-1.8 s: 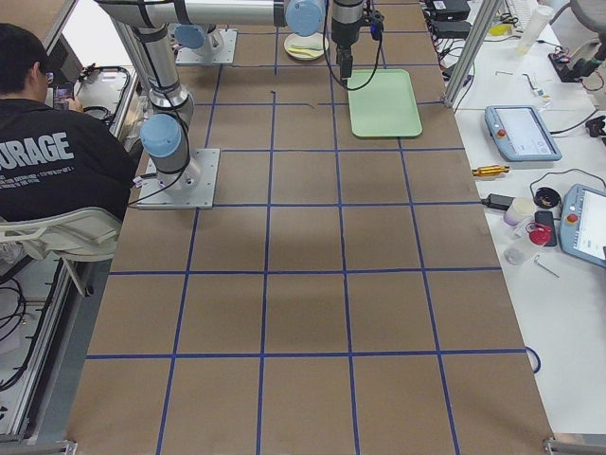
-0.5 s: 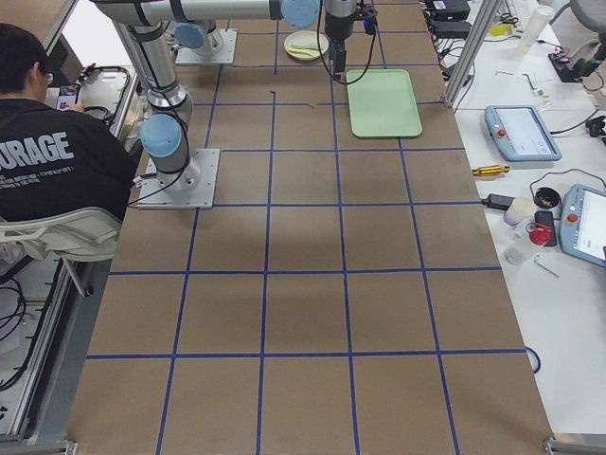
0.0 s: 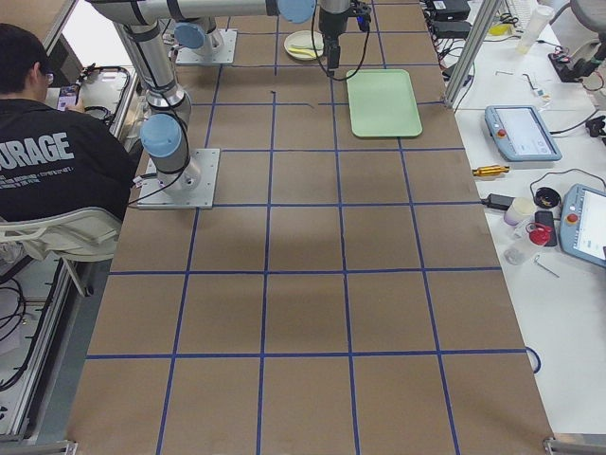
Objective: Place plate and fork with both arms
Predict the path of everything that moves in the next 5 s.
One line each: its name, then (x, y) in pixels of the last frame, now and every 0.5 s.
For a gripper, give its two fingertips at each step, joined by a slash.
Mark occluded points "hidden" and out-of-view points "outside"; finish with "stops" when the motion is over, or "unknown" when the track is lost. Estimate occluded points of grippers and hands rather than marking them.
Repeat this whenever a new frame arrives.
white round plate: (306, 45) (306, 45) (306, 45) (306, 45) (306, 45) (318, 49) (338, 57) (359, 64) (371, 74) (379, 87) (385, 98)
yellow plastic fork: (305, 50) (305, 50) (305, 50) (305, 50) (305, 50) (317, 55) (337, 64) (357, 73) (370, 84) (377, 96) (384, 107)
pale green spoon: (306, 46) (306, 46) (306, 46) (306, 46) (306, 46) (318, 52) (338, 60) (358, 69) (370, 80) (377, 92) (383, 102)
robot's left gripper: outside outside outside (318, 11)/(315, 21) (309, 27)/(307, 36) (307, 34)/(306, 36) (319, 31)/(319, 32) (349, 41)/(349, 41) (378, 67)/(378, 67) (382, 80)/(382, 81) (377, 71)/(379, 76)

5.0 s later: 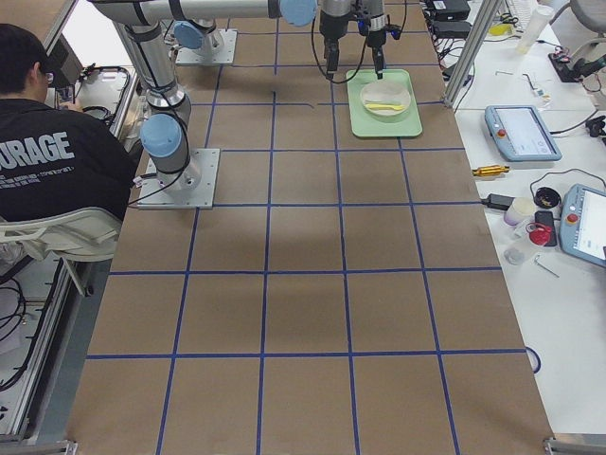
robot's left gripper: (378, 74)/(379, 78) (361, 27)/(363, 37) outside outside outside stops
robot's right gripper: (328, 60)/(329, 78) (327, 59)/(329, 78) (328, 59)/(330, 78) (339, 63)/(342, 81) (374, 67)/(381, 83) (392, 85)/(395, 100) (390, 95)/(392, 108) (386, 102)/(387, 109) (384, 103)/(385, 109) stops

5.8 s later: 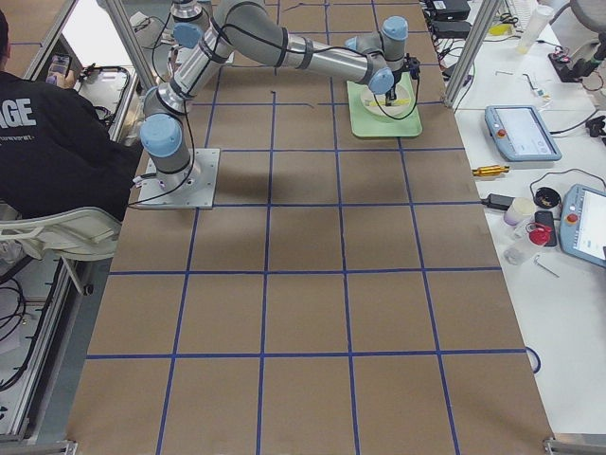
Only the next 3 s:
yellow plastic fork: (389, 102) (386, 112) (384, 122) (383, 127) stops
robot's right gripper: (388, 104)/(389, 105) (390, 121)/(390, 123) (382, 127)/(382, 129) (381, 116)/(382, 126) (370, 79)/(373, 98) (339, 56)/(340, 74) (329, 55)/(329, 73)

